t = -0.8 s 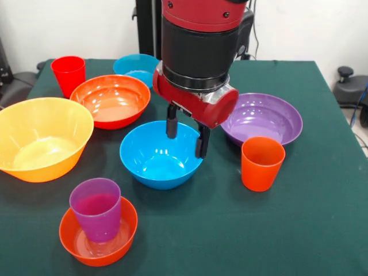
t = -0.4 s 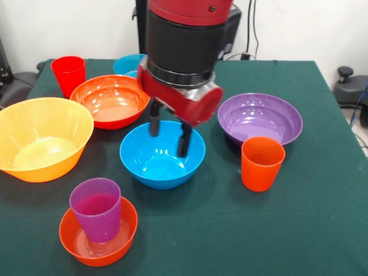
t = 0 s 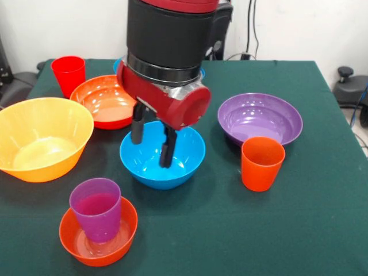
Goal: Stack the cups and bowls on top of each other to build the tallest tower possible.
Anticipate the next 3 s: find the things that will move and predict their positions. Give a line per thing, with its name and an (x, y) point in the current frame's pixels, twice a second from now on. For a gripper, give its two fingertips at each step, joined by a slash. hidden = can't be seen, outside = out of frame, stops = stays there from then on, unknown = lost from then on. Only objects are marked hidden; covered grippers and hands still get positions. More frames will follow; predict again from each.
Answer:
gripper: (162, 166)/(141, 148) (240, 152)/(214, 137) (289, 128)/(261, 115) (301, 119)/(275, 107) (284, 117)/(262, 106) (274, 104)/(255, 94) (265, 102)/(248, 93)

